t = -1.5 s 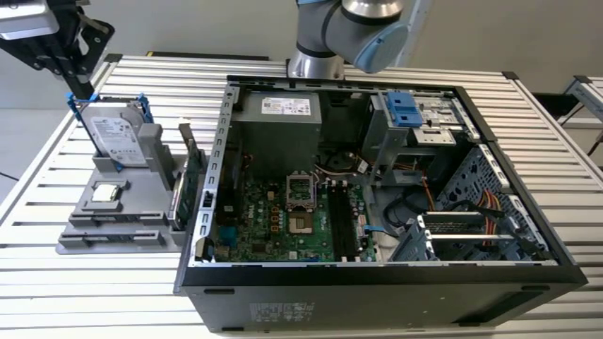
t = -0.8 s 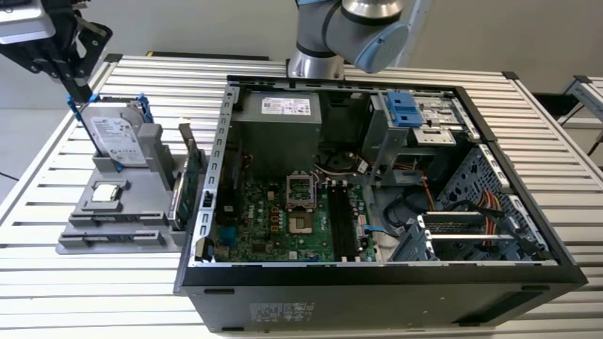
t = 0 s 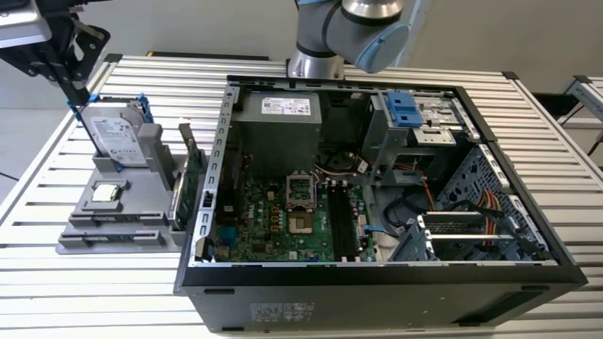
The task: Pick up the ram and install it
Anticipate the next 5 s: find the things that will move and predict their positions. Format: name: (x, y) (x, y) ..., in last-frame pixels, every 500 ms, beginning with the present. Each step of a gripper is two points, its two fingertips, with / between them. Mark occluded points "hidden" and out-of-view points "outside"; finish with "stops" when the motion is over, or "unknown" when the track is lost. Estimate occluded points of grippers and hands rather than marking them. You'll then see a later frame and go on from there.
gripper: (82, 102)/(82, 102) (80, 104)/(80, 104) (79, 105)/(79, 105) (78, 107)/(78, 107) (77, 109)/(77, 109) (76, 111)/(76, 111) (76, 113)/(76, 113) (75, 114)/(75, 114) (75, 116)/(75, 116) stops

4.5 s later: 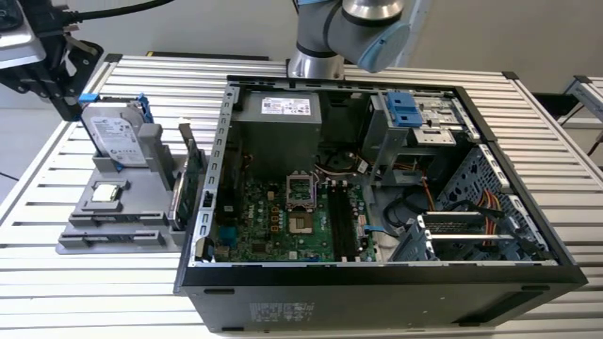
gripper: (75, 117)/(75, 117) (74, 119)/(74, 119) (72, 122)/(72, 122) (71, 125)/(71, 125) (68, 129)/(68, 129) (67, 132)/(67, 132) (63, 139)/(63, 139) (60, 144)/(60, 144) (58, 148)/(58, 148) stops

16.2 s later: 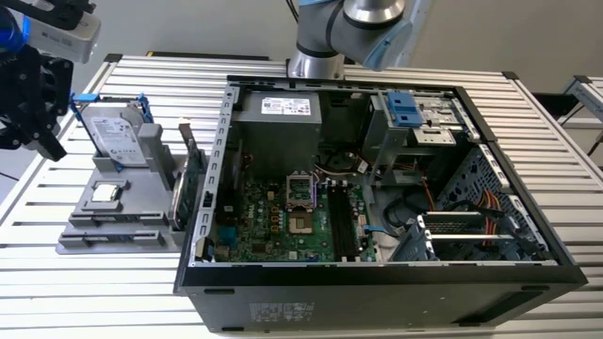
gripper: (55, 156)/(55, 156) (55, 156)/(55, 156) (55, 156)/(55, 156) (55, 156)/(55, 156) (55, 157)/(55, 157) (55, 157)/(55, 157) (55, 157)/(55, 157) (55, 157)/(55, 157) (55, 157)/(55, 157) (64, 122)/(30, 180) (64, 122)/(30, 180)

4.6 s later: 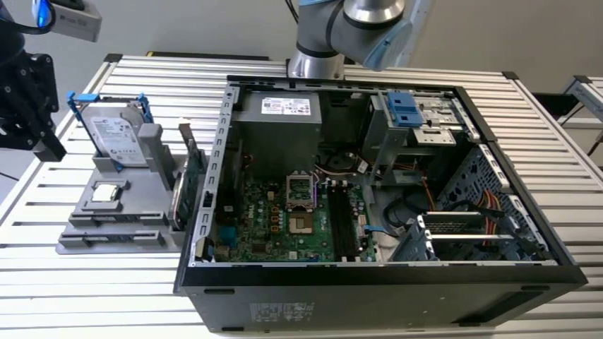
gripper: (64, 122)/(30, 180) (64, 122)/(30, 180) (64, 123)/(30, 181) (66, 125)/(32, 183) (68, 128)/(35, 186) (69, 130)/(37, 188) (71, 132)/(39, 190) (72, 135)/(41, 192) (74, 138)/(44, 195) (76, 140)/(46, 198) (78, 143)/(49, 200)

